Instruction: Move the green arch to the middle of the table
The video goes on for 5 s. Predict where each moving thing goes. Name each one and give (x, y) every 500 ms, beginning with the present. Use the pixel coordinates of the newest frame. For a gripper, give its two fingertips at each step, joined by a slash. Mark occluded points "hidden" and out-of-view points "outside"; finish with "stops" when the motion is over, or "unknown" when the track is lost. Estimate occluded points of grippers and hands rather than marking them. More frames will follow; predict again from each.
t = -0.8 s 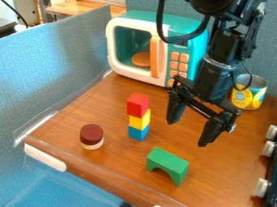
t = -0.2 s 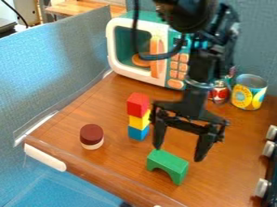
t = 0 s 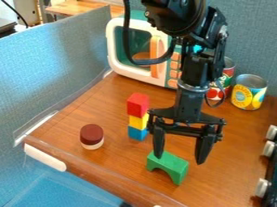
green wooden arch block: (168, 166) (168, 166) (168, 166) (167, 168) (166, 170) (171, 166) (191, 140) (199, 135) (191, 145) (184, 147) (185, 145)
black robot gripper: (158, 158)/(200, 164) (158, 164)/(192, 161) (161, 169)/(187, 160) (158, 173)/(181, 163) (155, 177)/(175, 166) (157, 174)/(176, 163) (175, 141)/(200, 143) (185, 131)/(207, 143) (178, 142)/(199, 154) (172, 145)/(192, 156) (173, 143)/(193, 155)

